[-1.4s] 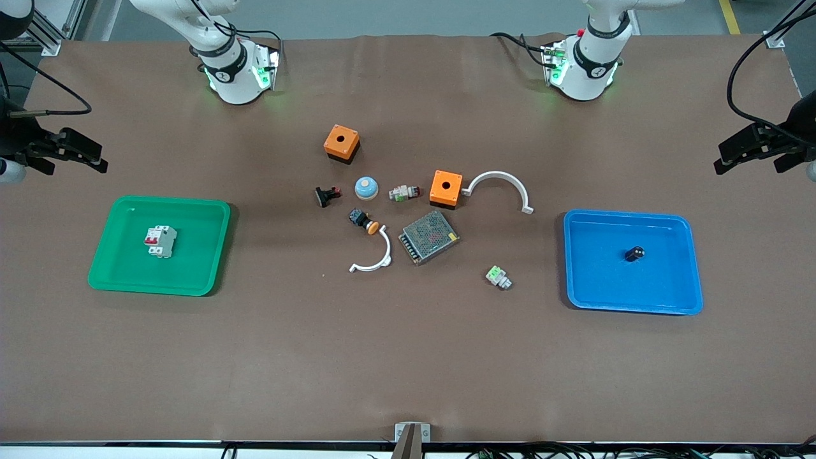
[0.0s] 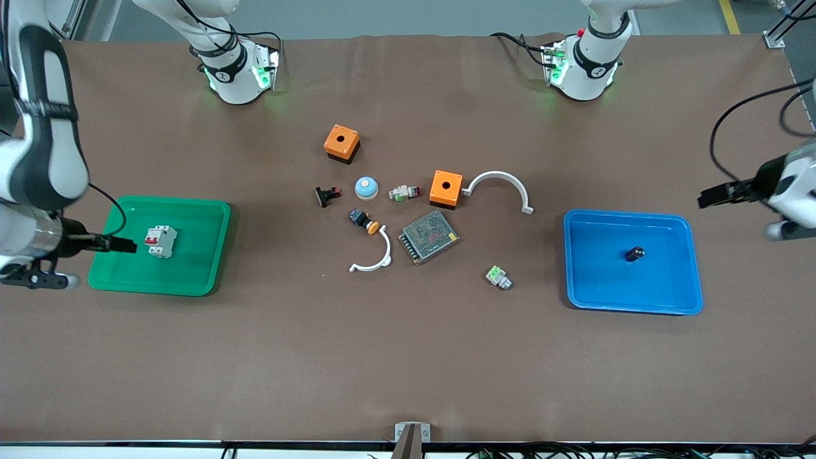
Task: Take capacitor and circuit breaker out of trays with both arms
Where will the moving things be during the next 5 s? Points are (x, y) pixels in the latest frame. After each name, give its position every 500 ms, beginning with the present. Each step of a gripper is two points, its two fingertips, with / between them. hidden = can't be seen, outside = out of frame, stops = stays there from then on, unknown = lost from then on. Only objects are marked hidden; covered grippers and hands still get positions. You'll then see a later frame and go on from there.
white and red circuit breaker: (159, 241) (159, 241) (159, 241) (161, 243) (203, 249) (269, 257) (305, 258) (312, 257) stops
small black capacitor: (634, 254) (634, 254) (634, 254) (634, 254) (634, 254) (634, 254) (631, 246) (572, 222) hidden hidden hidden
robot's left gripper: (700, 204)/(745, 199) (651, 231)/(689, 227) (636, 252)/(671, 248) (627, 256)/(661, 252) (624, 254)/(652, 251) (630, 254)/(642, 253) (628, 250)/(641, 249) (574, 224)/(587, 223) (508, 211)/(520, 209) (490, 211)/(502, 209) (489, 215)/(501, 213)
robot's right gripper: (96, 245)/(134, 248) (138, 248)/(169, 252) (146, 240)/(175, 243) (156, 237)/(169, 238) (187, 253)/(202, 253) (266, 253)/(280, 254) (303, 255)/(316, 257) (308, 254)/(321, 255) (278, 261)/(313, 266) (218, 272)/(255, 273) (145, 251)/(185, 249)

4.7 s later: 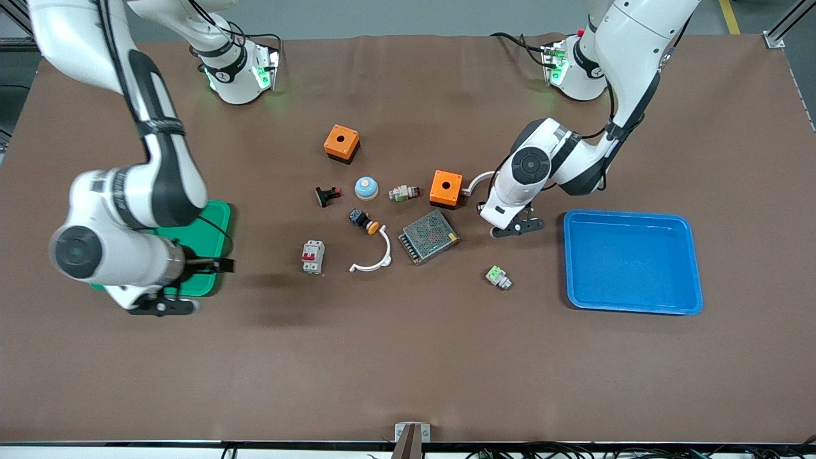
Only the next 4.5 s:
robot's left gripper: (490, 214)/(502, 212) (486, 218)/(504, 214) (511, 221)/(548, 214) (575, 201)/(620, 193) (659, 187)/(709, 183) (718, 173)/(773, 170) (724, 165)/(780, 163) stops
robot's right gripper: (193, 268)/(231, 268) (124, 245)/(165, 243) (88, 244)/(132, 243) (82, 239)/(126, 238) (70, 218)/(115, 217) (62, 190)/(108, 189) (52, 176)/(100, 174) stops

